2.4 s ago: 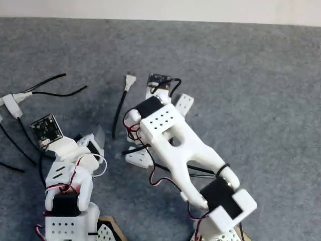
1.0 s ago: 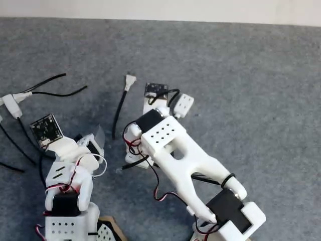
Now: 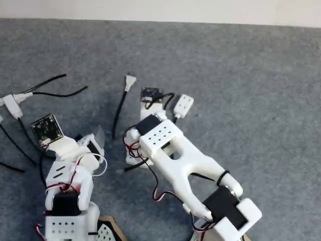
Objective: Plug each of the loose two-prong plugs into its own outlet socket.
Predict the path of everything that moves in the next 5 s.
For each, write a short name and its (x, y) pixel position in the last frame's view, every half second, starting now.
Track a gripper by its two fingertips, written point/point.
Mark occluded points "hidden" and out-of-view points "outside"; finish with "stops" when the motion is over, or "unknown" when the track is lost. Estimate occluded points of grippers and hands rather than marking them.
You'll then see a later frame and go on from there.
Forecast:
white outlet socket with black cord: (155, 163) (159, 164) (161, 166) (161, 166) (161, 166) (161, 166) (161, 159) (160, 149) (161, 143) (128, 120) (85, 93)
white plug with black cord: (140, 161) (136, 164) (132, 161) (132, 161) (132, 161) (141, 167) (149, 165) (152, 156) (150, 150) (121, 126) (85, 98)
white outlet socket with black cord: (177, 122) (177, 122) (177, 122) (177, 122) (177, 122) (177, 122) (177, 121) (176, 120) (174, 119) (145, 96) (109, 68)
left gripper: (99, 126)/(80, 135) (99, 126)/(80, 135) (99, 126)/(79, 134) (97, 128)/(75, 133) (118, 144)/(102, 137) (144, 163)/(134, 148) (150, 166)/(142, 151) (148, 160)/(141, 149) (147, 155)/(139, 145) (120, 133)/(110, 126) (86, 107)/(75, 104)
right gripper: (145, 155)/(154, 156) (145, 153)/(157, 153) (160, 129)/(178, 128) (202, 133)/(219, 133) (202, 146)/(215, 145) (202, 144)/(215, 142) stops

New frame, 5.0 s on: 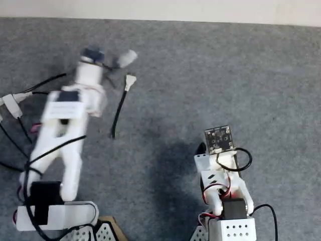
white outlet socket with black cord: (85, 93) (36, 93) hidden hidden (16, 126) (13, 124) stops
white plug with black cord: (85, 98) (34, 99) hidden (14, 133) (44, 112) (49, 110) stops
white outlet socket with black cord: (109, 68) (94, 62) (94, 62) (94, 62) (94, 62) (95, 61) (96, 63) (98, 73) stops
left gripper: (86, 107)/(75, 104) (38, 107)/(27, 109) outside outside (45, 78)/(30, 82) (80, 71)/(69, 71) (87, 73)/(80, 73) (92, 78)/(85, 77) (93, 76)/(85, 75) (93, 74)/(84, 73) (97, 79)/(88, 77)

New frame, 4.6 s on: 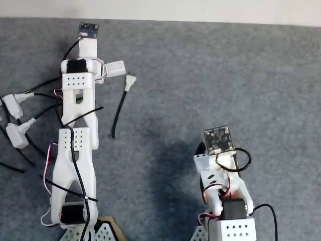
white outlet socket with black cord: (98, 73) (98, 73) (98, 73) (98, 73) (98, 72) (98, 72) (98, 72) (99, 73) (105, 76) (110, 79) (110, 79)
left gripper: (93, 73)/(84, 73) (98, 80)/(89, 79) (94, 75)/(86, 73) (93, 74)/(85, 72) (89, 76)/(83, 74) (78, 78)/(70, 77) (66, 80)/(58, 81) (61, 81)/(52, 83) (82, 77)/(71, 78) (102, 74)/(91, 74) (105, 82)/(93, 82)

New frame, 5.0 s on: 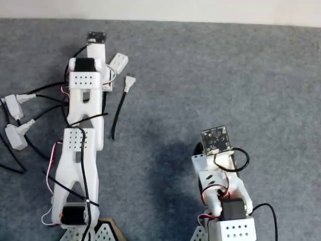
white outlet socket with black cord: (110, 79) (110, 79) (119, 92) (127, 104) (120, 175) (111, 159) (112, 154) (112, 154) (112, 154) (108, 166) (107, 173)
left gripper: (105, 82)/(93, 82) (113, 82)/(106, 81) (116, 98)/(109, 96) (118, 113)/(111, 110) (114, 180)/(110, 172) (95, 164)/(88, 155) (109, 161)/(103, 153) (108, 152)/(101, 145) (107, 142)/(100, 137) (110, 163)/(103, 157) (110, 175)/(103, 168)

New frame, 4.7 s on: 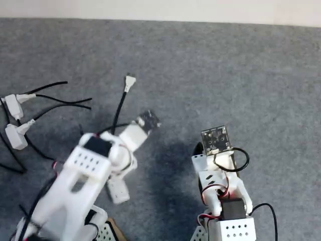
white outlet socket with black cord: (106, 172) (107, 173) (107, 173) (110, 173) (114, 171) (118, 169) (119, 168) (119, 168) (120, 168) (123, 168) (128, 163)
left gripper: (111, 174)/(104, 168) (109, 175)/(102, 169) (106, 177)/(99, 169) (110, 178)/(102, 169) (117, 179)/(109, 168) (124, 179)/(115, 168) (128, 184)/(119, 164) (128, 189)/(121, 161) (130, 187)/(127, 162) (138, 182)/(135, 165) (141, 171)/(135, 159)

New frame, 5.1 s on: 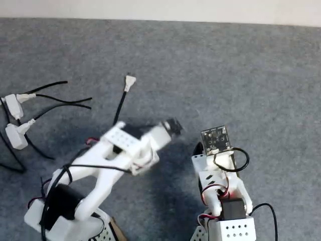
white plug with black cord: (122, 101) (122, 101) (122, 101) (122, 101) hidden hidden hidden hidden (180, 180) stops
left gripper: (142, 169)/(135, 158) (136, 163)/(124, 142) (129, 116)/(109, 103) (125, 100)/(112, 98) (130, 98)/(124, 96) (143, 113)/(137, 110) (175, 150)/(170, 145) (181, 164)/(173, 156) (160, 128)/(143, 118) (106, 135)/(89, 123) (93, 131)/(75, 123)
right gripper: (200, 143)/(212, 142) (200, 143)/(212, 142) (196, 146)/(209, 143) (196, 146)/(209, 143) (196, 147)/(209, 145) (208, 154)/(221, 152) (234, 165)/(247, 164) (236, 167)/(249, 166) (228, 167)/(241, 165) (204, 176)/(216, 160) (191, 172)/(202, 158)

